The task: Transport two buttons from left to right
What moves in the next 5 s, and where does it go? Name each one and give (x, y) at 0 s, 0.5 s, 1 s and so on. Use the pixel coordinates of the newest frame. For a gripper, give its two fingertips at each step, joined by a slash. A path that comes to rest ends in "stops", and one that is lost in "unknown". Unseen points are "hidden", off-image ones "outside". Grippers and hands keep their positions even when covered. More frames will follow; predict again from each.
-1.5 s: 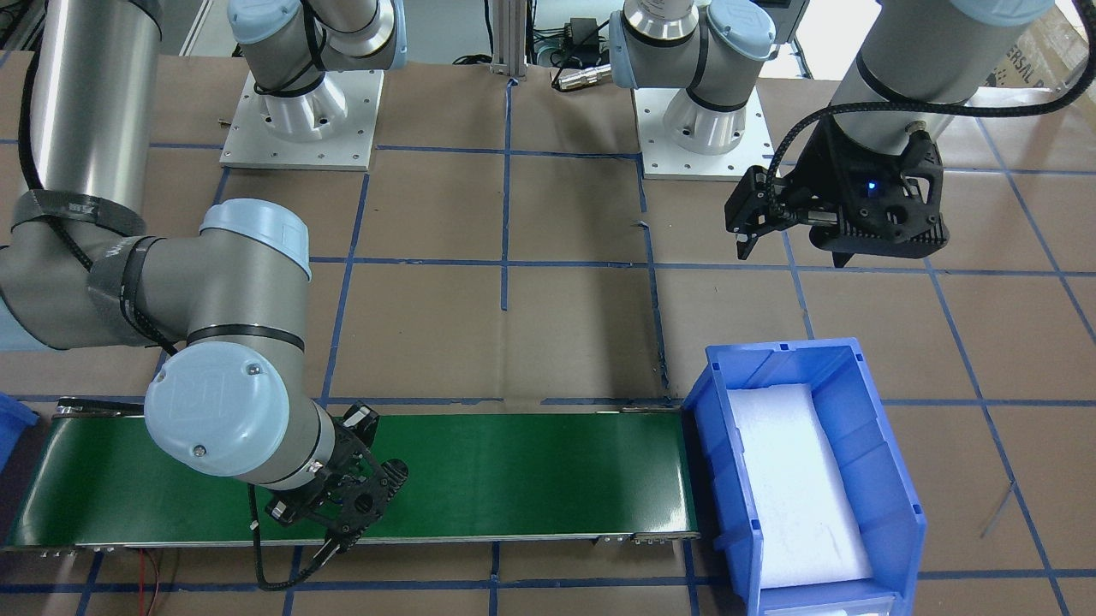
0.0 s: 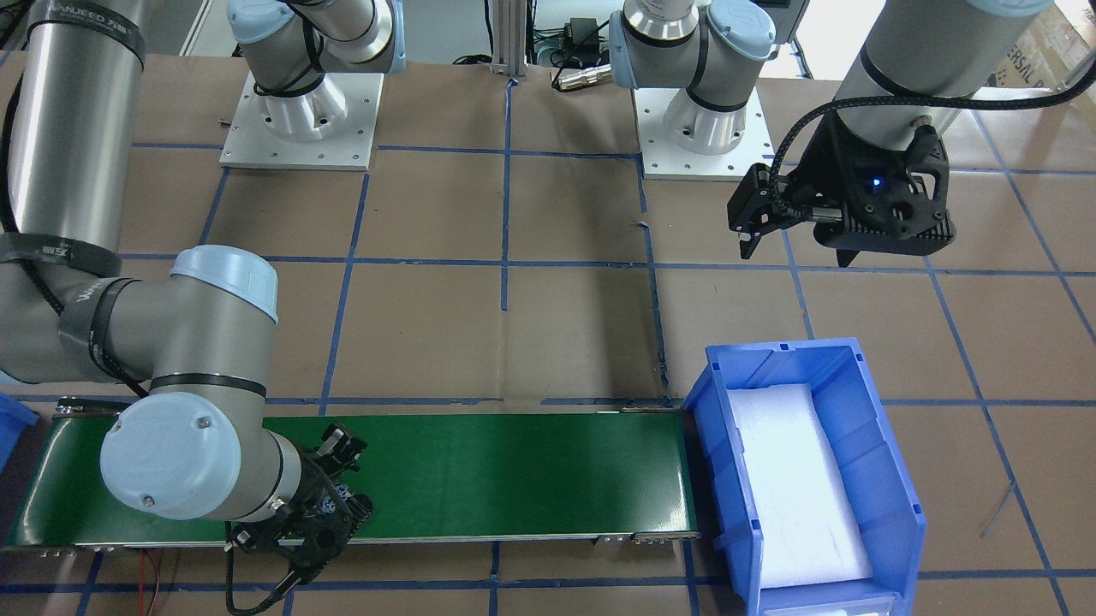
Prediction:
robot's right gripper: (355, 466)/(305, 520) (352, 482)/(307, 534) (319, 509)/(299, 533) (283, 503)/(261, 528) (82, 472)/(50, 493) outside outside outside outside outside outside

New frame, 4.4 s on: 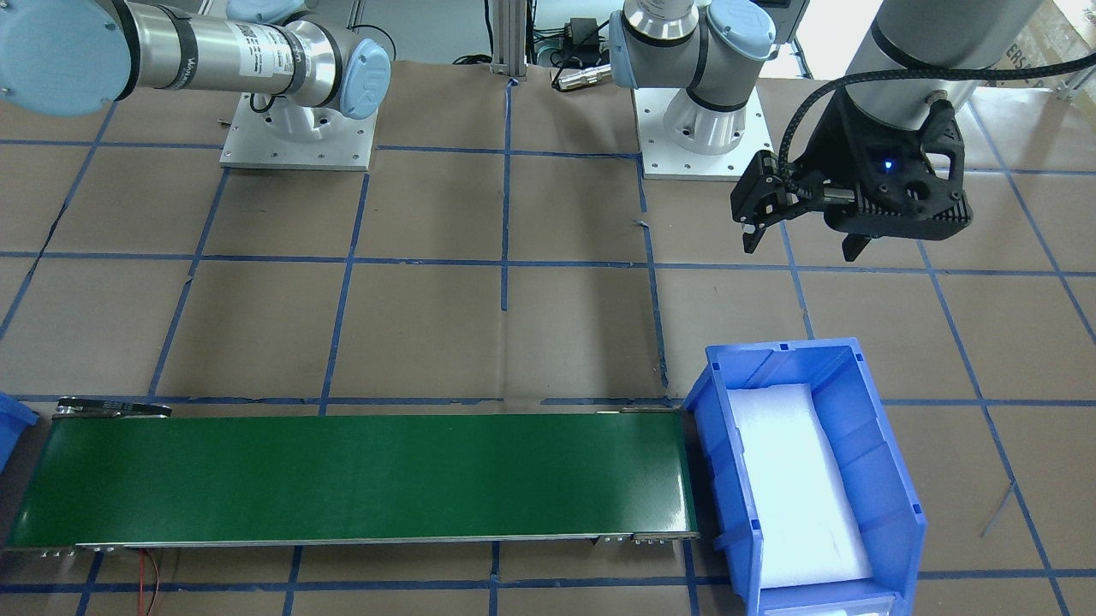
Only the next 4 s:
robot's right gripper: outside outside outside outside outside (149, 488)/(51, 520) (285, 348)/(202, 362) (297, 254)/(217, 265) (288, 221)/(203, 231)

